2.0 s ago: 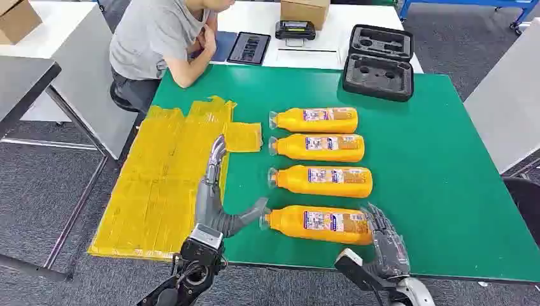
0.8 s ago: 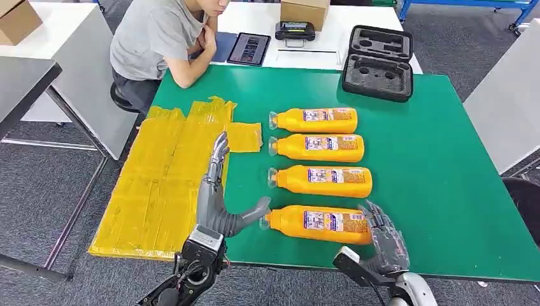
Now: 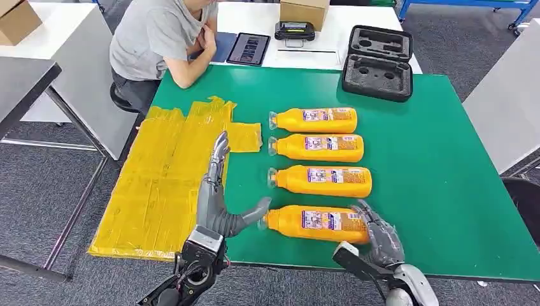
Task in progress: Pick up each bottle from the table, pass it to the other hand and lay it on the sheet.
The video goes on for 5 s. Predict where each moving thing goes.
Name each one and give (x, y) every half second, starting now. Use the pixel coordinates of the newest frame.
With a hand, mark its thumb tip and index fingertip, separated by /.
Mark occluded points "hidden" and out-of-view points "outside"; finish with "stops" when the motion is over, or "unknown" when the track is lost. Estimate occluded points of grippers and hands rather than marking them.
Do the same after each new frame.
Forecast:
orange bottle with clear cap: (316, 223) (307, 227) (305, 217) (314, 209) (318, 194) (320, 177) (322, 162) (300, 169) (286, 168) (291, 153) (292, 144)
left robot hand: (269, 199)/(226, 132) (273, 200)/(229, 133) (268, 198)/(224, 131) (246, 183)/(191, 121) (240, 186)/(196, 128) (236, 194)/(210, 140) (230, 199)/(223, 150) (237, 201)/(239, 153) (252, 203)/(246, 157) (286, 211)/(259, 150) (305, 214)/(266, 145)
right robot hand: (342, 246)/(353, 206) (337, 249)/(344, 210) (334, 245)/(344, 206) (339, 241)/(353, 204) (340, 230)/(359, 193) (339, 218)/(363, 179) (338, 207)/(367, 167) (321, 213)/(343, 170) (308, 211)/(326, 167) (307, 201)/(327, 157) (301, 196)/(323, 154)

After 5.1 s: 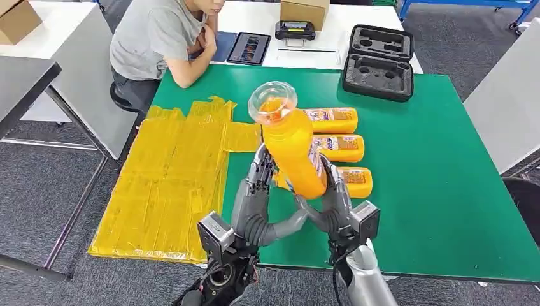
orange bottle with clear cap: (290, 144) (281, 149) (269, 157) (277, 156) (290, 155) (283, 156) (277, 156) (276, 156) (275, 157) (271, 154) (264, 148)
left robot hand: (305, 213)/(265, 144) (300, 207)/(258, 146) (295, 202)/(248, 153) (294, 201)/(250, 143) (292, 200)/(255, 126) (291, 199)/(251, 129) (291, 199)/(247, 134) (289, 195)/(249, 138) (286, 192)/(250, 142) (282, 186)/(247, 140) (277, 178)/(241, 133)
right robot hand: (298, 196)/(321, 155) (290, 204)/(311, 157) (284, 216)/(300, 162) (286, 217)/(306, 166) (289, 213)/(318, 172) (286, 215)/(312, 170) (283, 216)/(305, 167) (282, 216)/(304, 168) (281, 215)/(303, 168) (291, 215)/(304, 165) (307, 216)/(307, 159)

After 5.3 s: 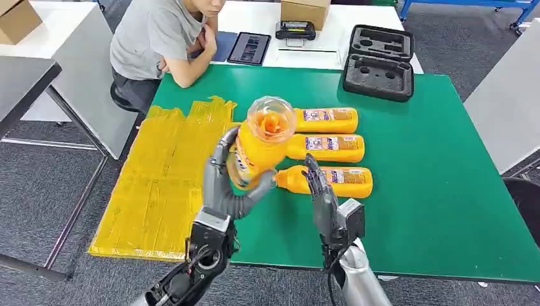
orange bottle with clear cap: (260, 145) (253, 156) (211, 156) (199, 157) (202, 161) (206, 164) (202, 167) (196, 164) (202, 166) (206, 168) (209, 170)
left robot hand: (273, 173)/(238, 128) (259, 179)/(251, 138) (222, 172)/(223, 136) (211, 172)/(210, 138) (213, 176)/(215, 143) (215, 179)/(220, 148) (212, 181)/(217, 150) (207, 178)/(211, 147) (211, 180)/(217, 149) (215, 182)/(221, 151) (218, 185)/(224, 152)
right robot hand: (317, 216)/(309, 156) (326, 224)/(315, 167) (327, 230)/(318, 168) (328, 232)/(319, 169) (327, 231)/(317, 169) (326, 230)/(316, 169) (325, 230)/(313, 170) stops

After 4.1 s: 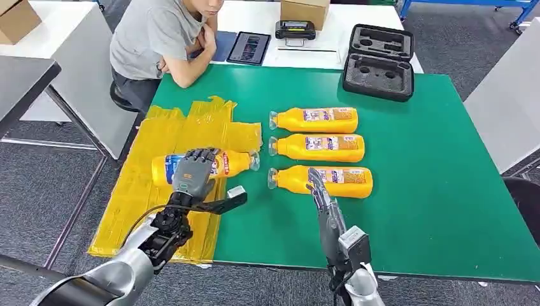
orange bottle with clear cap: (204, 167) (207, 168) (210, 170) (213, 172) (213, 172) (213, 171) (213, 171) (199, 151) (190, 134) (190, 123) (191, 111)
orange bottle with clear cap: (321, 181) (323, 181) (325, 181) (327, 181) (327, 181) (327, 181) (327, 181) (327, 181) (326, 187) (322, 201) (319, 216)
left robot hand: (213, 180)/(219, 150) (216, 183)/(221, 151) (219, 185)/(224, 152) (222, 188)/(227, 153) (227, 190)/(234, 152) (232, 193)/(240, 151) (239, 195)/(248, 152) (251, 199)/(241, 147) (260, 203)/(238, 145) (264, 208)/(240, 145) (268, 213)/(241, 145)
right robot hand: (322, 227)/(310, 169) (322, 227)/(311, 168) (322, 227)/(312, 167) (321, 227)/(313, 167) (308, 226)/(313, 166) (294, 225)/(314, 166) (289, 224)/(315, 166) (310, 221)/(352, 169) (331, 221)/(378, 174) (349, 225)/(388, 180) (368, 229)/(397, 187)
human hand (person's right) on the left: (202, 30)/(204, 24) (202, 30)/(204, 24) (202, 30)/(204, 24) (202, 30)/(204, 24) (202, 30)/(204, 24) (202, 30)/(204, 24) (203, 25)/(206, 19) (186, 89)/(185, 96) (190, 139)/(186, 155) (224, 169)/(219, 186) (257, 199)/(253, 217)
human hand (person's left) on the right: (164, 61)/(158, 68) (164, 61)/(158, 68) (164, 61)/(158, 68) (164, 61)/(158, 68) (164, 61)/(158, 68) (164, 61)/(158, 68) (162, 61)/(158, 68) (164, 62)/(159, 70) (167, 64)/(163, 71) (172, 67)/(171, 74) (178, 71)/(179, 77)

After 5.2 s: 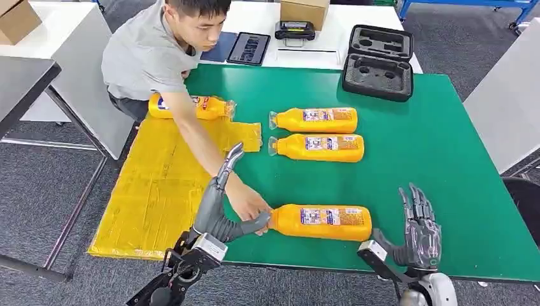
left robot hand: (269, 215)/(242, 145) (276, 216)/(254, 144) (283, 217)/(263, 142) (287, 218)/(269, 142) (288, 219)/(273, 142) (290, 222)/(276, 144) (291, 224)/(277, 144) (292, 225)/(278, 147) (293, 227)/(279, 150) stops
right robot hand: (375, 231)/(401, 189) (348, 241)/(365, 196) (326, 242)/(339, 193) (318, 239)/(327, 188) (326, 240)/(330, 189) (335, 242)/(336, 191) (342, 240)/(339, 188) (344, 236)/(337, 185) (344, 232)/(336, 183) (343, 232)/(335, 187) (350, 231)/(342, 193)
human hand (person's right) on the left: (271, 211)/(267, 230) (258, 130)/(259, 143) (219, 63)/(222, 65) (183, 32)/(188, 26) (184, 39)/(188, 33) stops
human hand (person's left) on the right: (180, 72)/(182, 78) (174, 69)/(171, 76) (166, 65)/(162, 73) (159, 61)/(156, 70) (161, 58)/(157, 69) stops

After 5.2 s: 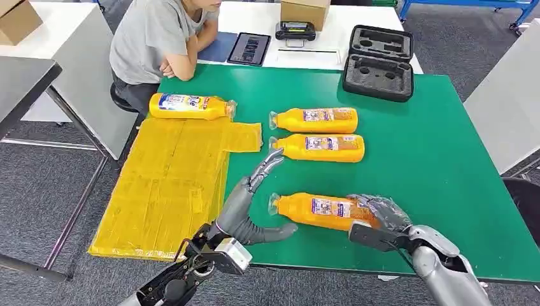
orange bottle with clear cap: (326, 212) (331, 211) (332, 167) (360, 150) (338, 150) (316, 149) (294, 149) (296, 149) (288, 155) (280, 159) (287, 158)
left robot hand: (296, 227)/(283, 150) (296, 226)/(283, 149) (276, 196)/(236, 126) (266, 188)/(225, 119) (278, 192)/(239, 125) (291, 196)/(253, 132) (303, 200)/(267, 138) (305, 200)/(272, 136) (304, 197)/(269, 146) (305, 196)/(264, 156) (307, 197)/(269, 151)
right robot hand: (355, 230)/(347, 196) (360, 229)/(353, 197) (348, 205)/(362, 166) (360, 199)/(388, 164) (342, 201)/(366, 162) (324, 203)/(345, 159) (306, 205)/(323, 157) (303, 210)/(321, 163) (297, 215)/(314, 168) (291, 217)/(308, 169) (298, 217)/(316, 168)

